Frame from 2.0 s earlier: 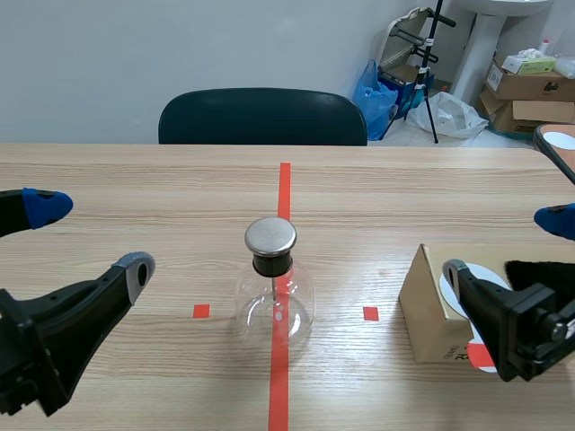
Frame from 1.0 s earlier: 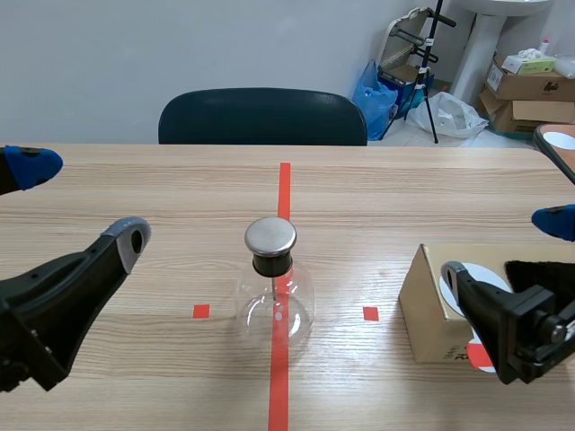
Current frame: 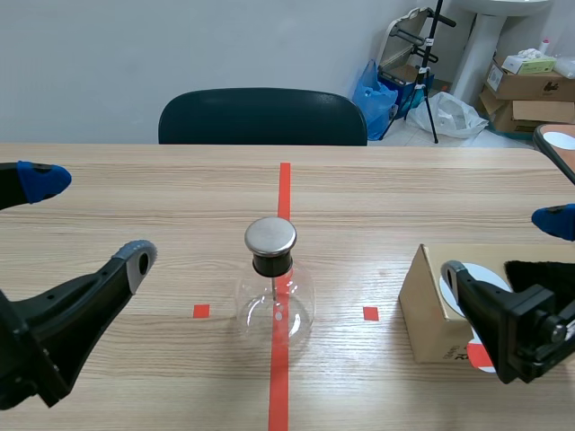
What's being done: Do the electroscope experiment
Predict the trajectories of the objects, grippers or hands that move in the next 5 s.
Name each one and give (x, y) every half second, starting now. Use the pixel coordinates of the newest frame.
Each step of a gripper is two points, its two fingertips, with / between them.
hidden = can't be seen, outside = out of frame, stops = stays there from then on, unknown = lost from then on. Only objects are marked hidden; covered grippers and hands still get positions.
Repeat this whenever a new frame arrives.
robot's right gripper: (452, 275)/(532, 228) (453, 290)/(532, 231) (464, 388)/(499, 266) (446, 423)/(482, 318) (466, 408)/(512, 336) (471, 369)/(521, 300) (457, 385)/(499, 317) (456, 385)/(498, 317) (456, 385)/(498, 318) (477, 355)/(478, 353) (476, 352)/(477, 351)

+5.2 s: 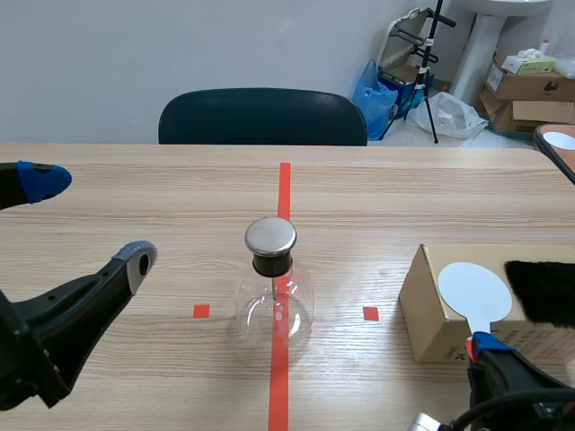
white round paddle with red-taped handle: (476, 304) (476, 304) (476, 304) (476, 304) (476, 304) (476, 304) (476, 304) (475, 304) (475, 304) (470, 258) (454, 215)
robot's left gripper: (74, 183)/(150, 245) (74, 183)/(150, 245) (74, 183)/(150, 245) (74, 183)/(150, 245) (74, 183)/(150, 245) (74, 183)/(150, 245) (74, 183)/(150, 245) (74, 183)/(150, 245) (74, 183)/(150, 245) (74, 183)/(150, 245) (95, 242)/(95, 242)
robot's right gripper: (476, 352)/(477, 351) (476, 352)/(477, 351) (476, 352)/(477, 351) (476, 352)/(477, 351) (476, 352)/(477, 351) (476, 352)/(477, 351) (476, 352)/(477, 351) (475, 352)/(476, 351) (475, 352)/(476, 351) (479, 304)/(480, 303) (449, 250)/(450, 249)

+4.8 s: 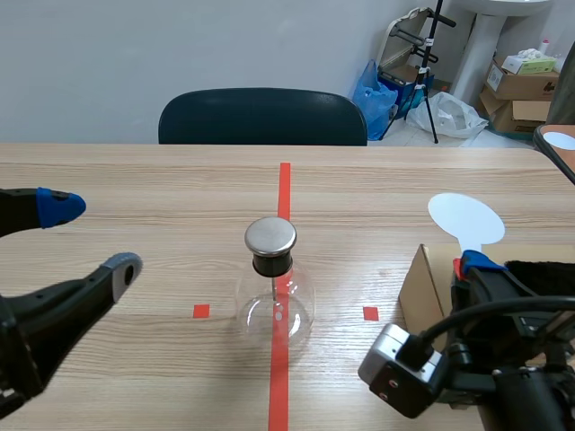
white round paddle with red-taped handle: (467, 230) (438, 198) (382, 196) (377, 215) (382, 209) stops
robot's left gripper: (87, 208)/(139, 258) (68, 253)/(68, 253) (165, 330)/(165, 330) (195, 312)/(195, 312) (204, 311)/(204, 311) (215, 312)/(215, 312) stops
robot's right gripper: (465, 271)/(466, 270) (432, 236)/(433, 235) (378, 230)/(379, 229) (370, 251)/(370, 250) (377, 243)/(378, 242) stops

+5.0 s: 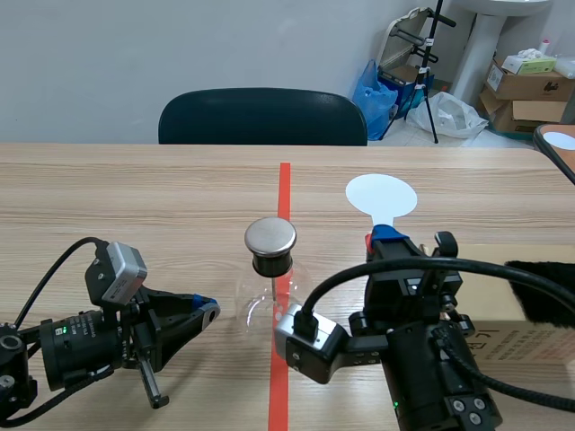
white round paddle with red-taped handle: (383, 207) (383, 207) (371, 208) (358, 209) (311, 221) (264, 233) (264, 233) (295, 223) (383, 212) (409, 207) (346, 215)
robot's right gripper: (378, 243)/(378, 242) (378, 243)/(378, 242) (369, 244)/(369, 243) (357, 246)/(358, 245) (292, 267)/(292, 266) (278, 274)/(278, 273) (278, 274)/(278, 273) (303, 262)/(303, 260) (389, 242)/(390, 241) (413, 242)/(414, 241) (348, 248)/(348, 247)

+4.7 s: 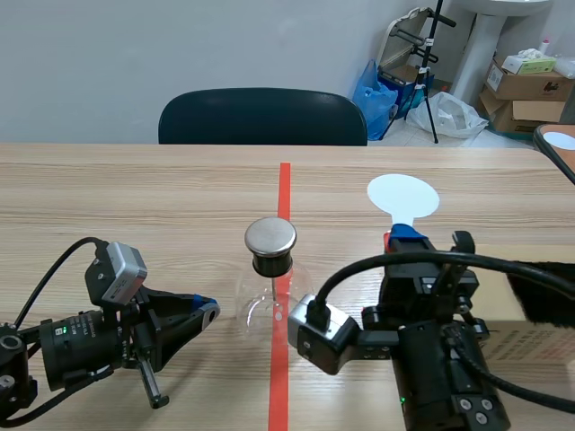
white round paddle with red-taped handle: (403, 207) (308, 221) (270, 231) (265, 233) (303, 224) (351, 213) (389, 208) (414, 208) stops
robot's right gripper: (396, 242)/(397, 241) (312, 258)/(312, 257) (278, 274)/(278, 273) (278, 274)/(278, 273) (278, 274)/(278, 273) (332, 252)/(332, 251) (401, 242)/(401, 241) stops

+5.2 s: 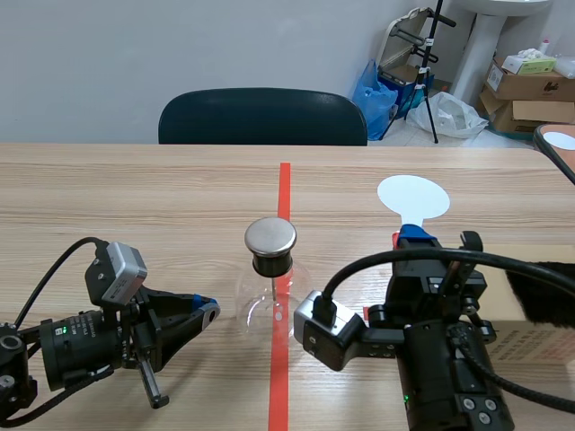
white round paddle with red-taped handle: (413, 208) (413, 208) (413, 208) (413, 208) (410, 208) (415, 212) (481, 236) (555, 255) (573, 273) (569, 299) (547, 306)
robot's left gripper: (218, 309)/(218, 309) (218, 309)/(218, 309) (218, 309)/(218, 309) (218, 309)/(218, 309) (218, 310)/(218, 310) (218, 310)/(218, 310) (218, 310)/(218, 310) (160, 313)/(160, 313) (79, 386)/(79, 386) (122, 290)/outside (119, 284)/outside
robot's right gripper: (405, 242)/(405, 241) (405, 242)/(405, 241) (405, 242)/(405, 241) (405, 242)/(405, 241) (404, 242)/(404, 241) (397, 234)/(398, 233) (489, 288)/(489, 287) outside outside outside outside

